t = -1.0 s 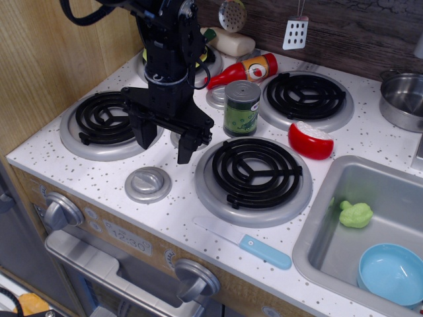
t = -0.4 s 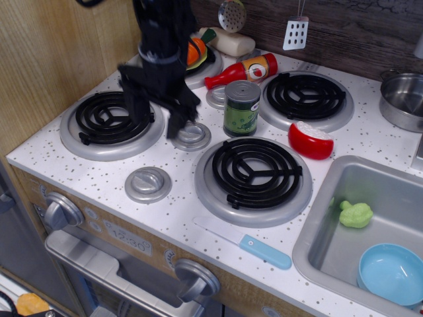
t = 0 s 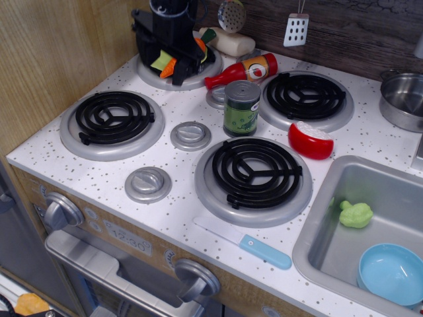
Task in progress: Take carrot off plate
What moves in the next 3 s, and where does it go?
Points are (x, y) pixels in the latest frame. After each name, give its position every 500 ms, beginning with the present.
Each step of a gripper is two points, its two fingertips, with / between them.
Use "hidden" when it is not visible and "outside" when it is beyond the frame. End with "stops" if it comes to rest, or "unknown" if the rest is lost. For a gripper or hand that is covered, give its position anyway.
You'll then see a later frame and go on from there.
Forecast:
orange toy carrot: (186, 55) (186, 55) (186, 55) (186, 55) (182, 55) (171, 40) (165, 79)
black robot gripper: (147, 67)/(177, 85) (153, 32)/(177, 54) (162, 38)/(184, 60) (169, 45)/(189, 64) (173, 52)/(188, 65) (165, 37)/(180, 51) (155, 77)/(173, 90)

